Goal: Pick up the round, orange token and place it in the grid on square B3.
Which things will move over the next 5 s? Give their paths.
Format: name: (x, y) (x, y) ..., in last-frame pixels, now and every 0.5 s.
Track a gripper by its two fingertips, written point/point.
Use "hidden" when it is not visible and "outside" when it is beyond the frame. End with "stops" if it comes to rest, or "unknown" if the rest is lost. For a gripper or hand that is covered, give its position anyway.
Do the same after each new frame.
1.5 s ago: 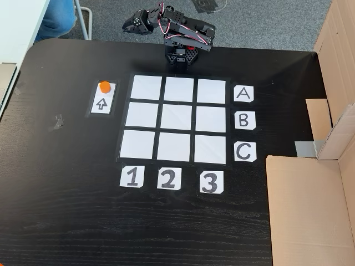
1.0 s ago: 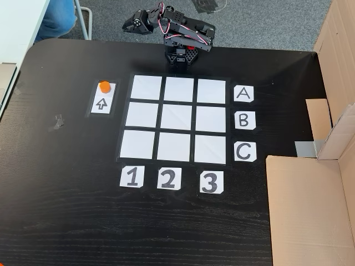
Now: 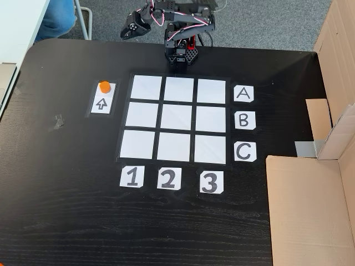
gripper: (122, 38)/(122, 38) (117, 38)/(100, 36) (112, 44)/(92, 47) (111, 58)/(92, 66) (115, 68)/(94, 77) (114, 72)/(95, 85) (112, 76)/(98, 93) (113, 82)/(102, 100) (111, 80)/(100, 97) (107, 79)/(96, 97) (107, 83)/(103, 90)

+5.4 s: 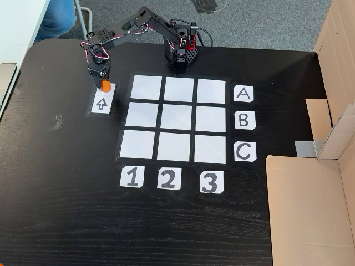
round orange token: (105, 86) (97, 74) (134, 79) (181, 94) (210, 110) (210, 117) stops
gripper: (107, 83)/(104, 88) (98, 72)/(95, 76) (134, 77)/(134, 80) (189, 87)/(192, 89) (208, 107)/(211, 111) (208, 114)/(211, 119) (206, 110)/(215, 127) (198, 107)/(205, 122) (143, 83)/(137, 79) (116, 31)/(116, 31) (120, 27)/(120, 27)

